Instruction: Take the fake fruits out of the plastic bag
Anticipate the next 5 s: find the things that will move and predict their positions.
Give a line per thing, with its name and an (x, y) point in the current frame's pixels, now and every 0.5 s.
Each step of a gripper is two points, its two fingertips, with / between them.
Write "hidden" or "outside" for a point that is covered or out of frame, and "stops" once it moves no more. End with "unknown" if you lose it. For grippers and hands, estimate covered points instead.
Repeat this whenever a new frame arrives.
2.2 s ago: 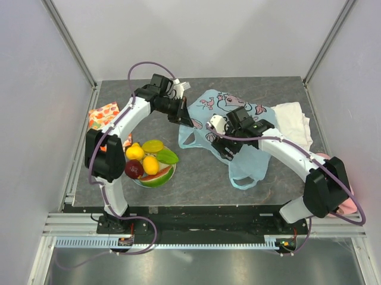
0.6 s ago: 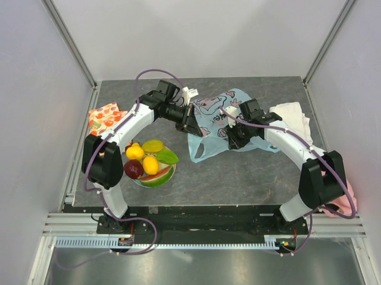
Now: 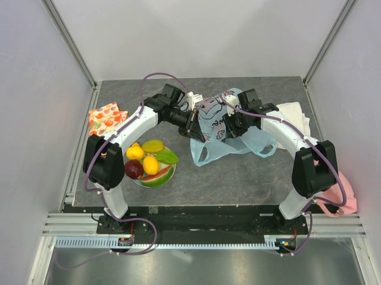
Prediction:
light blue printed plastic bag: (229, 127) (226, 126) (221, 125) (208, 122) (201, 122) (198, 123) (196, 122) (193, 120) (192, 120) (192, 123) (187, 123)
robot's left gripper: (205, 141)/(205, 141) (205, 136)/(205, 136) (205, 135)/(205, 135) (204, 142)/(204, 142) (202, 145)/(202, 145) (197, 143)/(197, 143) (197, 144)/(197, 144) (195, 138)/(195, 138) (193, 142)/(193, 142) (185, 145)/(185, 145) (185, 145)/(185, 145)
robot's right gripper: (227, 137)/(230, 134) (228, 143)/(230, 141) (224, 141)/(231, 138) (206, 126)/(220, 125) (203, 125)/(214, 121) (200, 136)/(205, 134) (196, 135)/(201, 133) (211, 122)/(211, 122) (204, 135)/(206, 133) (185, 135)/(197, 129) (181, 137)/(193, 131)

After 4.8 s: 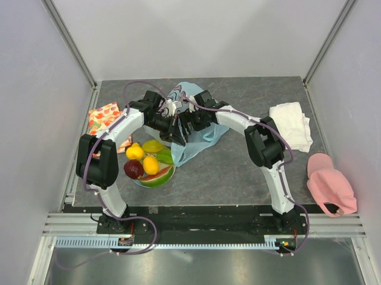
light blue printed plastic bag: (188, 123) (185, 123) (185, 122) (197, 114) (220, 101) (229, 105) stops
bunch of yellow-brown fake longans: hidden hidden hidden hidden (213, 145) (210, 137) (172, 139) (152, 149) (152, 163) (156, 164) (156, 164)
robot's left gripper: (185, 145)/(185, 145) (185, 144)/(185, 144) (186, 141)/(186, 141) (188, 134)/(188, 134) (199, 111)/(199, 111) (200, 108)/(209, 109) (156, 82)/(171, 87) (140, 102)/(155, 103) (137, 103)/(151, 104) (137, 105)/(152, 106) (145, 116)/(159, 124)
robot's right gripper: (182, 135)/(195, 130) (184, 136)/(191, 132) (183, 138)/(185, 137) (209, 118)/(209, 118) (216, 134)/(216, 134) (225, 146)/(225, 146) (184, 142)/(184, 142) (162, 158)/(162, 158) (161, 166)/(163, 163) (177, 142)/(184, 133) (205, 137)/(218, 127)

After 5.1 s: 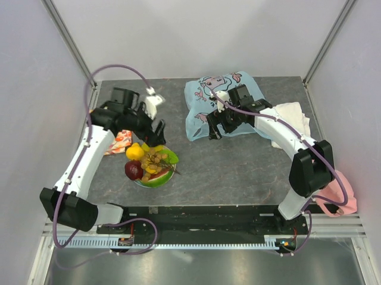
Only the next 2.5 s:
bunch of yellow-brown fake longans: (156, 164) (156, 164) (156, 164) (157, 160) (153, 158) (151, 157)
robot's left gripper: (152, 130)/(164, 143) (151, 143)/(159, 157) (153, 150)/(154, 151) (151, 146)/(151, 146) (146, 140)/(151, 147) (142, 121)/(156, 135)

